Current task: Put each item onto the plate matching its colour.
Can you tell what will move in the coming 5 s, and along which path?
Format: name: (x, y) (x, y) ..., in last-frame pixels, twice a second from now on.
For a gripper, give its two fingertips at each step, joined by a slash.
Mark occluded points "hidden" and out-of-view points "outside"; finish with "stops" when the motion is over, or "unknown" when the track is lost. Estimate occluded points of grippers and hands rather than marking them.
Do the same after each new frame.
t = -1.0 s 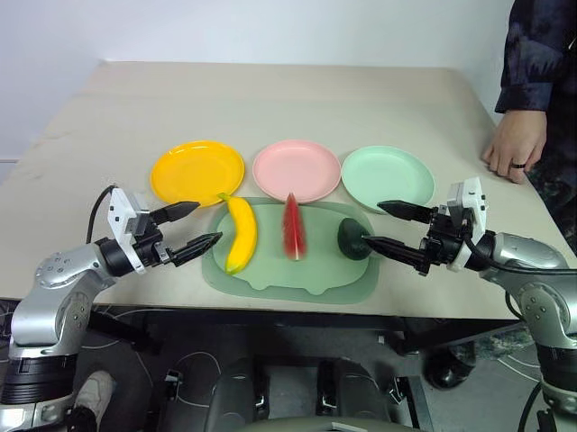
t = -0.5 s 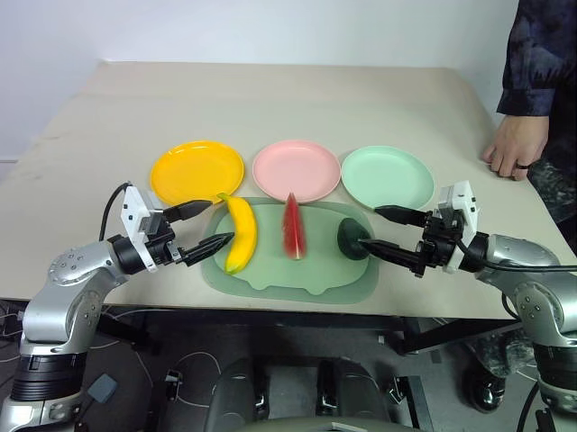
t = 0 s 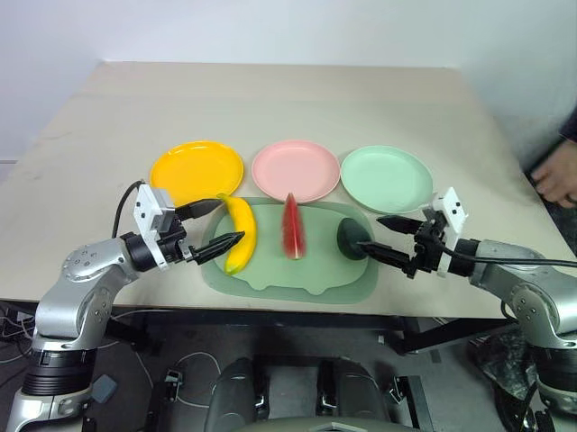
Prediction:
dark green avocado: (354, 239) (357, 221) (360, 204) (374, 172) (379, 170) (384, 169) stops
red watermelon slice: (293, 228) (293, 228) (293, 228) (293, 228) (292, 228) (291, 228) (290, 228) (290, 228) (292, 231) (294, 235) (291, 216)
left gripper: (223, 201)/(245, 232) (222, 200)/(244, 231) (221, 199)/(243, 230) (220, 198)/(243, 229) (220, 196)/(243, 225) (220, 193)/(243, 222) (222, 191)/(245, 220) stops
right gripper: (376, 219)/(355, 244) (373, 207)/(354, 230) (370, 196)/(353, 216) (379, 172)/(362, 186) (384, 167)/(362, 183) (389, 162)/(362, 179) (353, 180)/(325, 195) (308, 212)/(279, 222) (301, 222)/(276, 232) (293, 229)/(272, 240) (291, 210)/(271, 220)

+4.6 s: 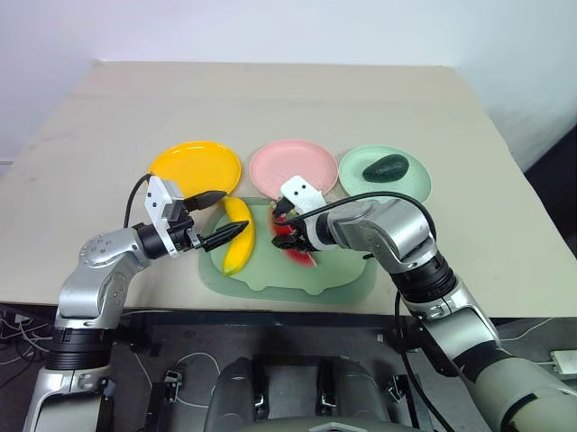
red watermelon slice: (292, 236) (290, 211) (289, 186) (287, 168) (287, 167) (287, 168) (290, 170) (295, 172) stops
yellow banana: (238, 233) (236, 234) (234, 234) (233, 235) (233, 235) (233, 235) (236, 234) (241, 233) (240, 231) (230, 213) (195, 168)
left gripper: (227, 193)/(249, 221) (224, 195)/(247, 223) (222, 197)/(245, 225) (216, 197)/(241, 225) (208, 197)/(234, 224) (198, 198)/(226, 225) (200, 197)/(234, 215) (208, 201)/(247, 207) (218, 220)/(258, 222) (218, 216)/(244, 217) (183, 177)/(211, 177)
right gripper: (291, 229)/(271, 240) (291, 205)/(271, 215) (291, 180)/(271, 189) (292, 159)/(265, 172) (303, 159)/(275, 181) (322, 179)/(298, 210) (328, 184)/(307, 221) (332, 175)/(311, 212) (335, 172)/(313, 208) (339, 170)/(316, 205) (340, 167)/(316, 202)

